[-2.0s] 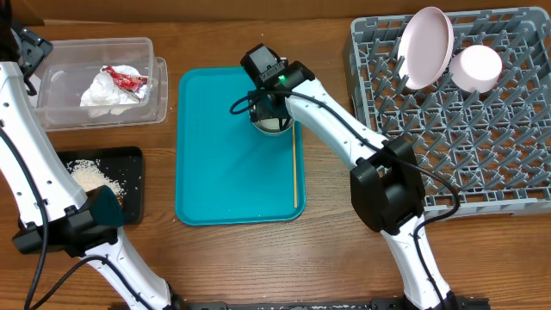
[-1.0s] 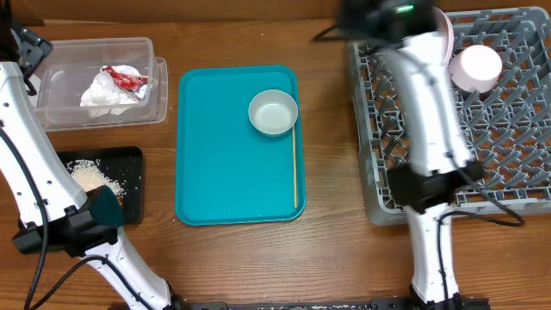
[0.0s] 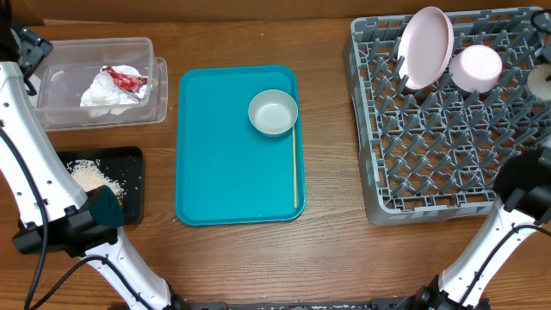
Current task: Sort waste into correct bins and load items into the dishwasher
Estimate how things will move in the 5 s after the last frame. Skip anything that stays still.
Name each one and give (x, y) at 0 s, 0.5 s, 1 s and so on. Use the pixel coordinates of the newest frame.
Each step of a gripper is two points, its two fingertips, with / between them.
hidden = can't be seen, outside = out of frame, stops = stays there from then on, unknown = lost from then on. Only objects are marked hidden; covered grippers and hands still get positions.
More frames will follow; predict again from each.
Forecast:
white cup: (542, 82) (521, 103) stops
grey bowl: (273, 113) (273, 113) (273, 113) (273, 113) (273, 110) (272, 106) (272, 102) (334, 69) (475, 39) (483, 70) (475, 81)
robot's right gripper: (541, 46)/outside (522, 47)/outside (446, 0)/(489, 24) (257, 60)/(299, 48) (230, 133)/(253, 118) (241, 131)/(247, 128) (237, 108)/(237, 107) (315, 45)/(316, 45) (474, 10)/(474, 10) (483, 43)/(483, 43) (477, 58)/(477, 58)

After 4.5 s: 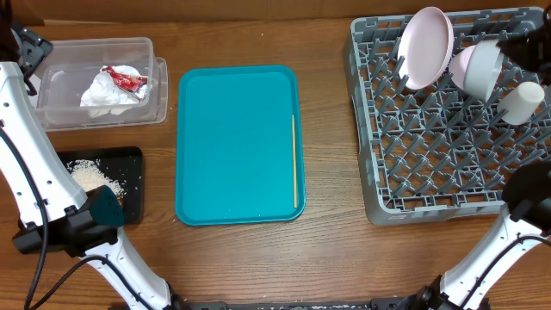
grey bowl: (483, 70) (475, 81) (468, 92) (462, 103) (466, 115) (469, 127) hidden hidden (469, 127) stops
robot's right gripper: (483, 43)/(483, 43) (477, 58)/(477, 58) (459, 75)/(459, 75) (476, 79)/(476, 80) (530, 101)/(531, 102) (459, 70)/(462, 72) (315, 102)/(330, 100) (275, 155)/(288, 152) (279, 156)/(292, 154) (280, 162)/(293, 159) (282, 167)/(289, 165)

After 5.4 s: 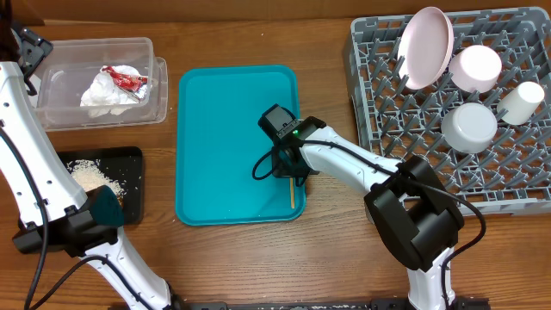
wooden chopstick: (291, 162) (292, 137) (331, 114) (371, 91) (375, 96) stops
robot's right gripper: (287, 166)/(288, 166) (288, 139)/(288, 139) (376, 55)/(376, 55) (373, 67)/(383, 66) (380, 77)/(395, 78) (415, 127)/(429, 128) (423, 176)/(471, 192) (405, 169)/(450, 185) (397, 169)/(442, 185) (394, 157)/(433, 169) (391, 164)/(430, 165)

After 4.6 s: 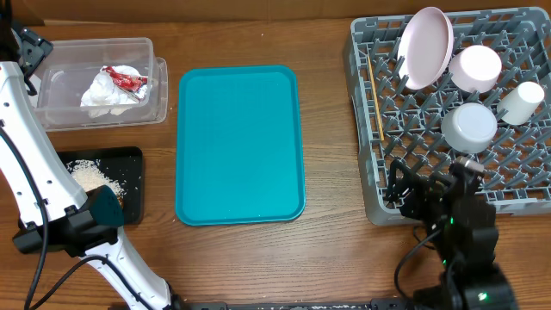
robot's left gripper: outside/(28, 58) outside/(28, 58) outside/(28, 58) outside/(28, 58) outside/(28, 58) outside/(28, 58) outside/(28, 58) (47, 123)/(91, 86) (108, 181)/(163, 157) (144, 145)/(193, 133) (152, 185)/(192, 175)
robot's right gripper: (392, 159)/(431, 168) (395, 164)/(434, 167) (394, 170)/(439, 165) (403, 167)/(450, 165) stops

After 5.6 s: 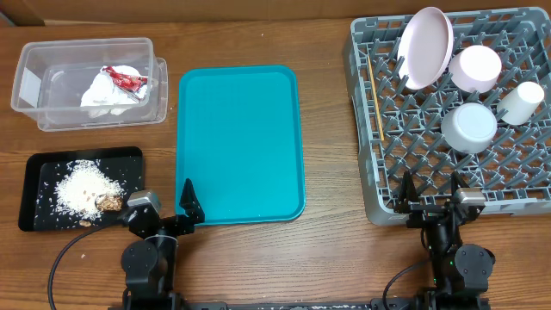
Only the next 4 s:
robot's left gripper: (147, 190)/(188, 181) (135, 188)/(179, 179) stops

